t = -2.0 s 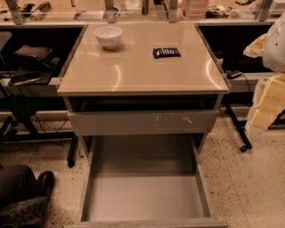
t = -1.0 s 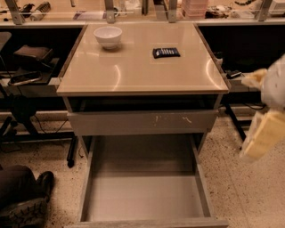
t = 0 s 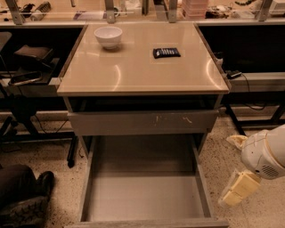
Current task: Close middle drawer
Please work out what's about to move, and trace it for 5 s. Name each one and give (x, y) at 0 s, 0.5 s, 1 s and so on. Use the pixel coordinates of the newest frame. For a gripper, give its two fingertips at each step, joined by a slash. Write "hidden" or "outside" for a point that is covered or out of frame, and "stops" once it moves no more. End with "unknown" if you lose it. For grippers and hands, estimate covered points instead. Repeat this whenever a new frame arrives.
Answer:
robot gripper: (227, 139)/(221, 204) (231, 153)/(223, 217) (233, 168)/(224, 226) (230, 168)/(225, 226) (220, 166)/(228, 226) (222, 165)/(233, 226) (221, 165)/(232, 226) (220, 184)/(229, 226) (221, 198)/(230, 226) (219, 218)/(228, 226) outside

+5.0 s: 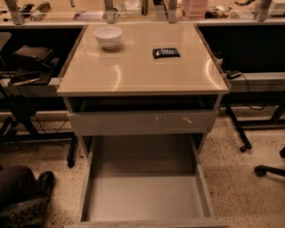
gray wooden drawer: (145, 182) (145, 182) (145, 182) (145, 179) (145, 174) (144, 166) (144, 163) (144, 162) (144, 157) stops
robot gripper: outside outside outside (202, 224)/(203, 226) (198, 218)/(197, 226) (194, 205)/(192, 226) (192, 200)/(191, 226) (193, 195)/(191, 226) (192, 185)/(191, 226) (189, 168)/(187, 215) (189, 164)/(187, 214)

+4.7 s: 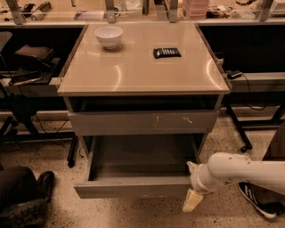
gray wooden drawer: (144, 155) (144, 155) (144, 155) (144, 155) (144, 155) (144, 155) (144, 152) (143, 145) (143, 139) (143, 138) (143, 136)
robot gripper: (187, 163)/(186, 210) (189, 165)/(187, 216) (199, 179)/(193, 226) (200, 184)/(195, 226) (198, 191)/(194, 226) (193, 200)/(190, 226) (190, 194)/(187, 226) (187, 176)/(184, 220) (187, 167)/(183, 211) (189, 164)/(184, 206) (194, 151)/(185, 190)

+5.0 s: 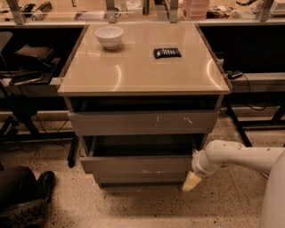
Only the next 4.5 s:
gray wooden drawer: (143, 136) (143, 136) (143, 136) (143, 137) (143, 138) (143, 138) (143, 138) (143, 137) (143, 132) (142, 129)
robot gripper: (194, 151)/(185, 190) (194, 145)/(185, 184) (193, 149)/(187, 191) (192, 156)/(189, 200) (192, 160)/(189, 203) (194, 162)/(189, 203) (195, 163)/(189, 202) (197, 164)/(190, 200) (196, 156)/(189, 191) (195, 149)/(187, 183)

